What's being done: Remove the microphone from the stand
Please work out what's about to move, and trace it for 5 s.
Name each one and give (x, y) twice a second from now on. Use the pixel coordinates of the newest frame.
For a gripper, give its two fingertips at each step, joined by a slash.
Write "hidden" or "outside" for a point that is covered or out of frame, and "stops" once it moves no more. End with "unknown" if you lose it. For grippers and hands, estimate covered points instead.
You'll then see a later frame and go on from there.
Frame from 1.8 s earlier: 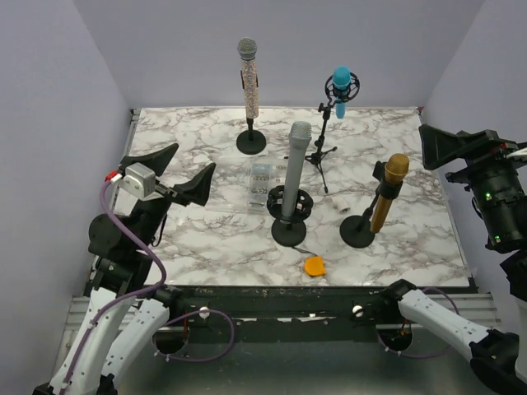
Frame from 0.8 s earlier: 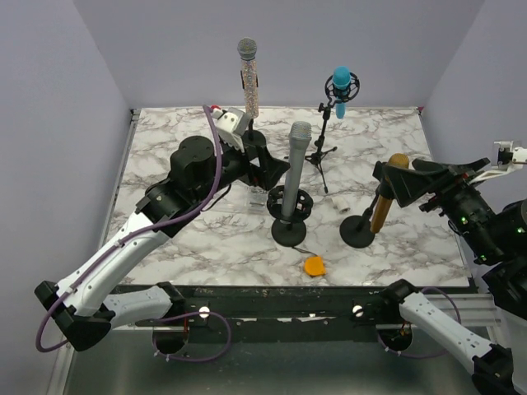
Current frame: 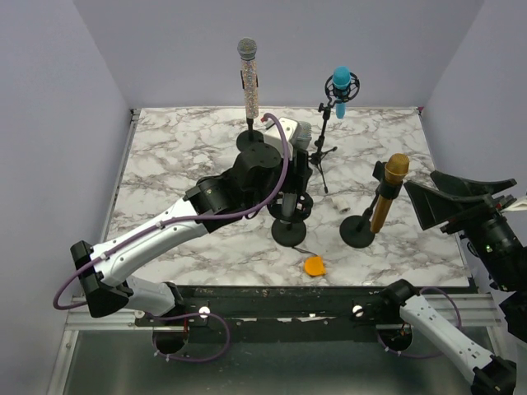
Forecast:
silver microphone: (294, 170) (289, 137) (268, 122) (195, 165) (184, 154) (175, 148) (174, 156) (176, 170) (178, 177) stops
robot's left gripper: (292, 163)/(311, 171) (303, 147)/(314, 152) (269, 99)/(283, 105) (182, 176)/(193, 178) (173, 179)/(182, 175) (172, 147)/(179, 142) (169, 163)/(176, 158) (176, 175)/(184, 168) (174, 183)/(186, 171) (162, 170)/(181, 150) (240, 172)/(258, 169)
robot's right gripper: (408, 178)/(431, 170) (411, 179)/(435, 171) (412, 178)/(436, 171) (388, 177)/(414, 171) (384, 177)/(411, 171) (385, 176)/(412, 170) (383, 175)/(409, 170) (387, 174)/(414, 169) (392, 175)/(419, 170) (385, 175)/(412, 170) (365, 173)/(390, 169)

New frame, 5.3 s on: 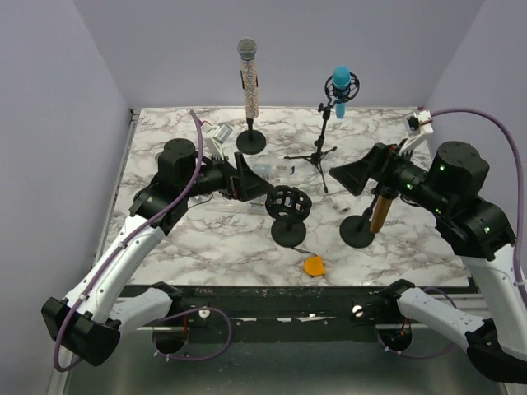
robot's left gripper: (259, 183)/(275, 188) (265, 192)/(282, 201) (261, 191)/(281, 201) (260, 191)/(279, 201) (261, 192)/(281, 202) (263, 193)/(283, 203) (263, 194)/(282, 203) (252, 194)/(273, 204) (251, 194)/(271, 206) (275, 199)/(294, 214) (295, 195)/(314, 211)
robot's right gripper: (332, 169)/(354, 164) (306, 160)/(324, 159) (294, 169)/(308, 166) (296, 178)/(304, 175) (294, 186)/(300, 183) (294, 188)/(302, 185) (293, 189)/(299, 186) (293, 203)/(299, 201) (294, 184)/(319, 176) (362, 173)/(387, 168) (378, 172)/(412, 180)

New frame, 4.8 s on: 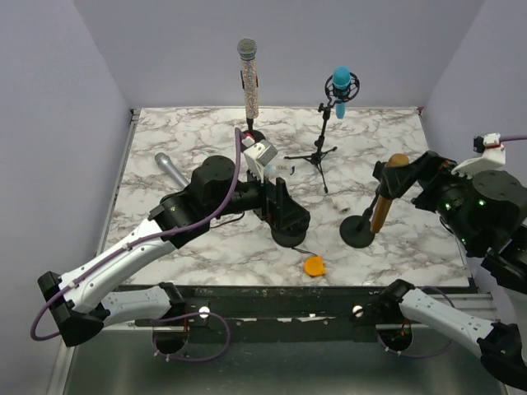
gold microphone: (389, 192) (389, 192) (386, 193) (364, 193) stops
black stand with ring clip: (369, 209) (369, 209) (367, 209) (345, 211) stops
robot's left gripper: (290, 198)/(309, 214) (299, 197)/(318, 213) (307, 195)/(325, 212) (320, 175)/(332, 201) (329, 163)/(337, 192) (339, 163)/(340, 190) (355, 164)/(350, 189) (355, 176)/(351, 188) (352, 176)/(350, 187) (351, 176)/(349, 187) (353, 170)/(349, 196)
robot's right gripper: (386, 167)/(418, 176) (379, 165)/(412, 173) (377, 171)/(396, 172) (349, 178)/(366, 172) (339, 178)/(370, 169) (341, 173)/(371, 167) (344, 173)/(365, 168) stops

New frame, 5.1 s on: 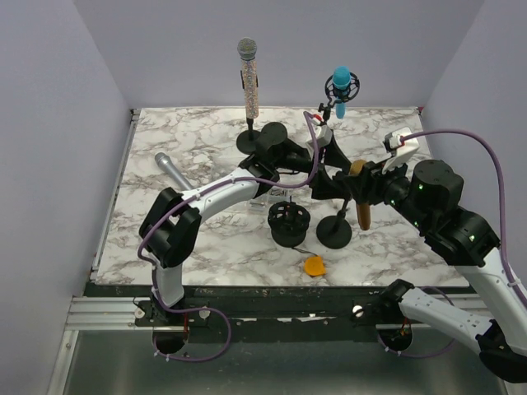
gold microphone: (361, 193) (360, 193) (360, 192) (361, 185) (364, 176) (363, 168) stops
robot's left gripper: (355, 170)/(350, 196) (354, 183)/(350, 194) (353, 182)/(350, 193) (350, 179)/(349, 190) (341, 172)/(349, 181) (340, 171)/(351, 179) (335, 172)/(353, 187) (325, 170)/(342, 194) (337, 168)/(349, 194) (342, 165)/(352, 189) (346, 168)/(354, 186)
robot's right gripper: (346, 176)/(362, 169) (345, 175)/(361, 168) (343, 174)/(359, 167) (336, 169)/(351, 160) (346, 175)/(379, 168) (348, 166)/(378, 161) (347, 157)/(377, 150) (346, 158)/(374, 152) (348, 156)/(367, 151) stops

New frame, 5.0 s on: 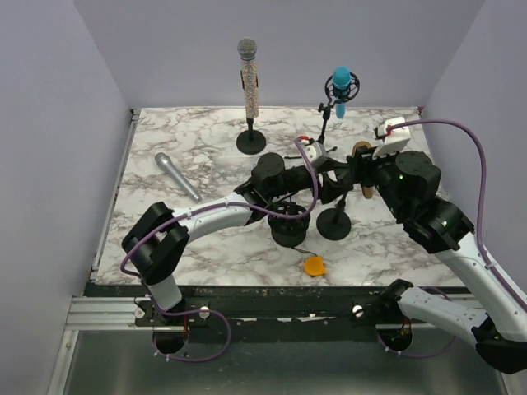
gold microphone: (365, 169) (363, 169) (391, 132) (417, 129) (330, 180) (314, 202) (251, 181) (159, 201) (158, 185) (165, 187) (167, 187)
robot's left gripper: (346, 168)/(354, 186) (348, 174)/(351, 181) (347, 173)/(351, 182) (330, 164)/(345, 189) (301, 174)/(312, 199) (319, 206)/(320, 211) (275, 188)/(281, 192) (162, 192)/(169, 187) (157, 186)/(162, 181) (163, 189)/(167, 184) (162, 192)/(170, 182)
robot's right gripper: (349, 156)/(367, 151) (348, 156)/(366, 151) (385, 114)/(405, 112) (417, 111)/(433, 109) (329, 163)/(336, 154) (310, 183)/(313, 175) (342, 160)/(361, 152) (389, 153)/(411, 153) (390, 157)/(413, 157) stops

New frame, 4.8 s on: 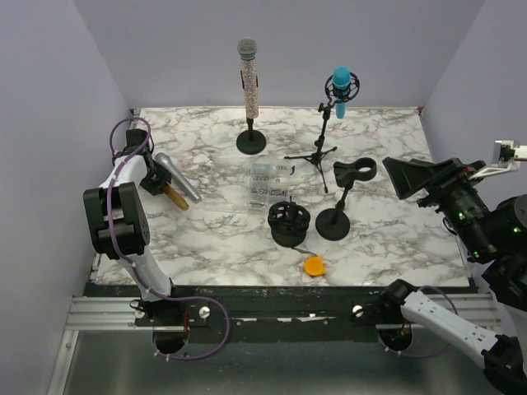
robot's left gripper: (163, 190)/(169, 183) (162, 192)/(172, 180) (157, 178)/(169, 162) (177, 161)/(193, 149) (199, 145)/(222, 141) (205, 147)/(228, 144) (205, 147)/(228, 144) (206, 147)/(229, 144) (207, 147)/(230, 145) (211, 147)/(233, 145) (214, 147)/(235, 146)
robot's right gripper: (386, 156)/(409, 158) (374, 154)/(401, 155) (347, 170)/(376, 165) (339, 168)/(350, 165) (345, 166)/(357, 165) (346, 167)/(355, 166) (347, 185)/(353, 184) (337, 183)/(353, 182) (335, 139)/(363, 140) (337, 87)/(369, 90) (326, 83)/(351, 81)

